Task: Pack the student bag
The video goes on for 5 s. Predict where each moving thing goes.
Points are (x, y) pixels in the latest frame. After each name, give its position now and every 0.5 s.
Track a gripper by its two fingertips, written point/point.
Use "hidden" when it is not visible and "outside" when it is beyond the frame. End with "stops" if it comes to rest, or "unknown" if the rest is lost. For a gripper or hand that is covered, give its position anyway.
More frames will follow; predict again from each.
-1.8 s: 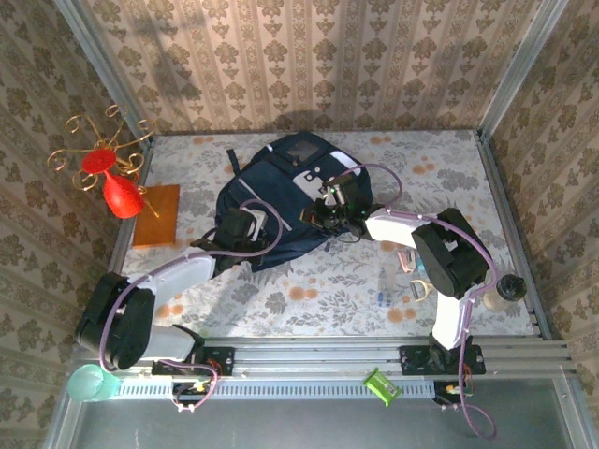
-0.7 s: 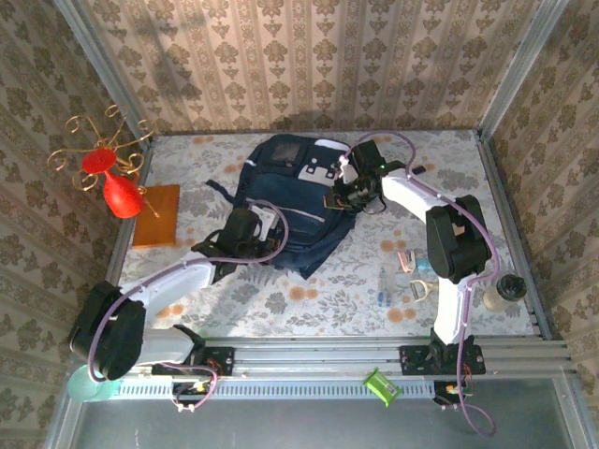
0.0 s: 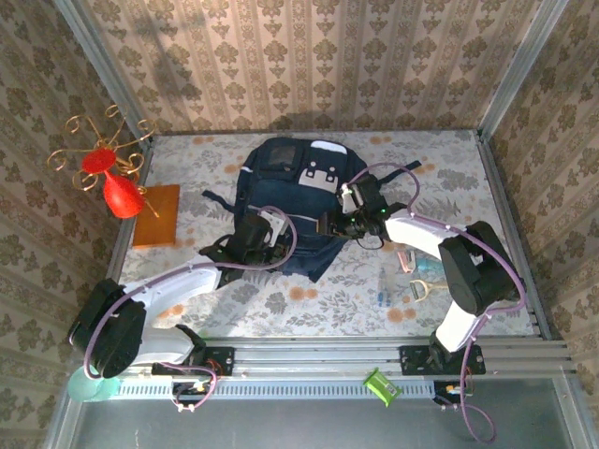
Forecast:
robot's left gripper: (288, 248)/(288, 248) (274, 243)/(274, 243) (272, 242)/(272, 242) (292, 253)/(292, 253) (294, 255)/(294, 255) (274, 244)/(274, 244) (266, 231)/(266, 231) (265, 226)/(266, 227) (258, 219)/(282, 231) (307, 209)/(325, 235) (313, 212)/(322, 225)
robot's right gripper: (321, 219)/(332, 222) (335, 214)/(335, 214) (344, 200)/(345, 200) (355, 217)/(375, 223) (343, 224)/(353, 229) (356, 221)/(357, 221) (354, 215)/(355, 215) (354, 213)/(355, 213) (353, 219)/(354, 219) stops

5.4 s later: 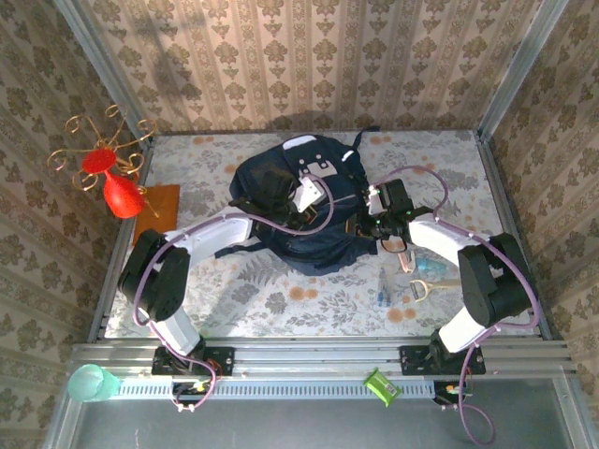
clear plastic stationery case: (384, 285) (384, 285) (384, 285) (371, 267) (352, 249) (333, 231) (321, 217) (313, 211) (308, 210) stops
robot's left gripper: (316, 212)/(316, 212) (307, 197)/(307, 197) (308, 196)/(308, 197) (304, 191)/(304, 191) (302, 190)/(303, 190) (303, 193)/(304, 193) (309, 197)/(310, 197) (310, 192)/(310, 192) (301, 186)/(301, 186) stops
robot's right gripper: (350, 220)/(355, 222) (371, 244)/(397, 250) (376, 272)/(397, 277) (365, 251)/(377, 254) (314, 214)/(323, 219) (319, 208)/(327, 214) (316, 196)/(323, 203) (314, 183)/(325, 197) (323, 190)/(339, 203) (403, 231)/(429, 245) (394, 239)/(418, 248)

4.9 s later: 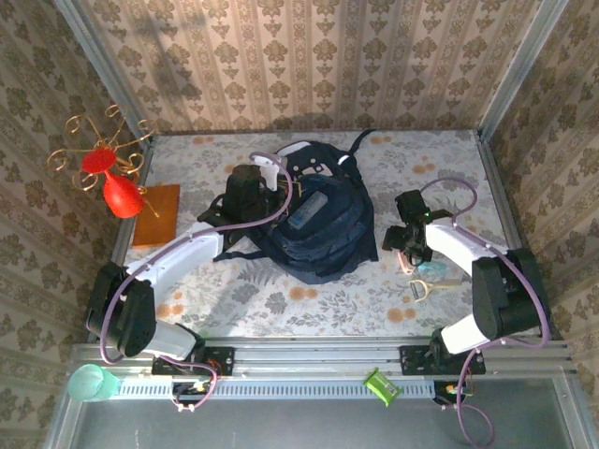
small pink stapler: (406, 261) (397, 263) (389, 261) (365, 242) (326, 211) (311, 198) stops
light blue correction tape: (431, 268) (431, 268) (431, 268) (431, 267) (430, 267) (430, 267) (430, 267) (430, 267) (429, 266) (426, 263) (402, 249)
robot's right gripper: (396, 237)/(420, 246) (385, 245)/(406, 251) (387, 252)/(402, 256) (360, 218)/(371, 221) (311, 191)/(320, 198) (311, 179)/(325, 192) (344, 179)/(366, 190) (418, 236)/(443, 253) (420, 245)/(443, 263) (421, 243)/(436, 256) (423, 249)/(431, 254)

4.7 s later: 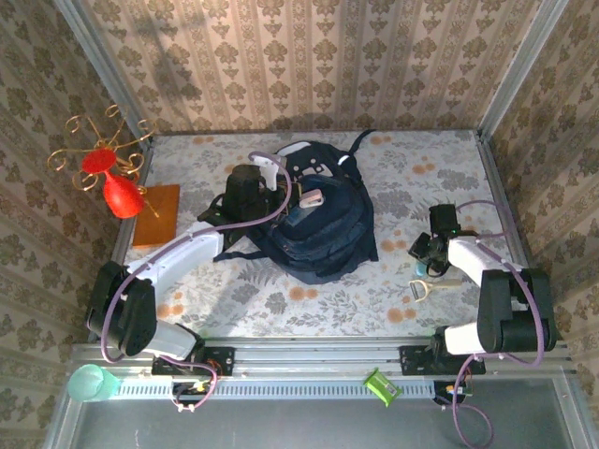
light blue correction tape: (424, 262) (387, 240) (354, 221) (339, 217) (324, 213) hidden hidden hidden hidden hidden hidden
robot's left gripper: (301, 185)/(301, 185) (301, 185)/(301, 185) (301, 185)/(301, 185) (302, 186)/(302, 186) (301, 186)/(302, 186) (312, 228)/(326, 235) (261, 204)/(280, 205) (266, 217)/(283, 215) (279, 216)/(285, 215) (283, 221)/(286, 221) (291, 231)/(291, 231)
robot's right gripper: (422, 245)/(433, 254) (422, 248)/(428, 252) (343, 197)/(347, 200) (326, 185)/(336, 194) (331, 184)/(346, 192) (368, 202)/(383, 211) (323, 200)/(338, 202) (319, 213)/(332, 212) (340, 223)/(357, 225) (352, 218)/(364, 223) (363, 203)/(378, 206)

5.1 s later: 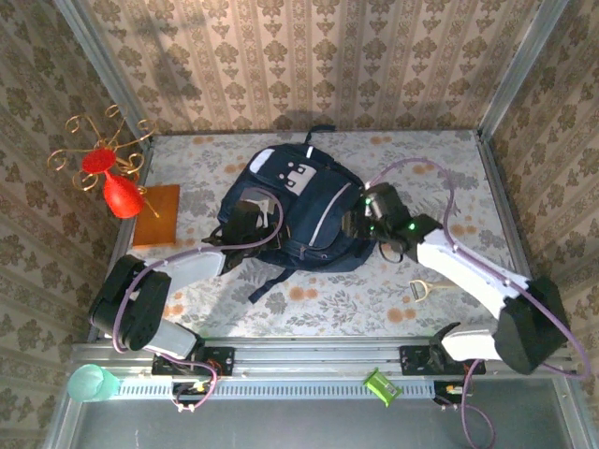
robot's right gripper: (351, 210)/(368, 212) (293, 252)/(307, 250) (294, 248)/(308, 247) (301, 246)/(308, 246) (304, 244)/(307, 244) (301, 243)/(309, 244) (296, 243)/(310, 244) (300, 242)/(310, 242) (305, 241)/(311, 241) (306, 242)/(309, 242) (320, 244)/(322, 245)

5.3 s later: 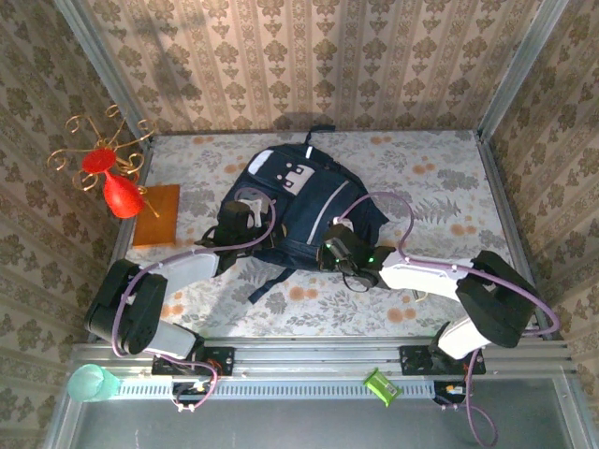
navy blue backpack: (299, 209) (299, 209) (299, 210) (299, 210) (297, 211) (294, 214) (293, 215) (293, 217) (292, 220) (291, 223) (288, 226)
robot's left gripper: (285, 229)/(285, 229) (284, 230)/(284, 230) (282, 230)/(282, 230) (282, 230)/(282, 230) (272, 224)/(276, 224) (286, 224)/(302, 242) (313, 241)/(316, 251) (307, 242)/(307, 242) (290, 233)/(296, 248) (314, 232)/(320, 247) (304, 242)/(305, 244)
robot's right gripper: (324, 243)/(326, 244) (331, 240)/(332, 240) (331, 242)/(340, 242) (333, 241)/(334, 241) (334, 233)/(335, 233) (327, 237)/(327, 237) (324, 237)/(325, 237) (336, 227)/(337, 227) (334, 226)/(335, 226) (324, 235)/(324, 235) (337, 232)/(338, 232)

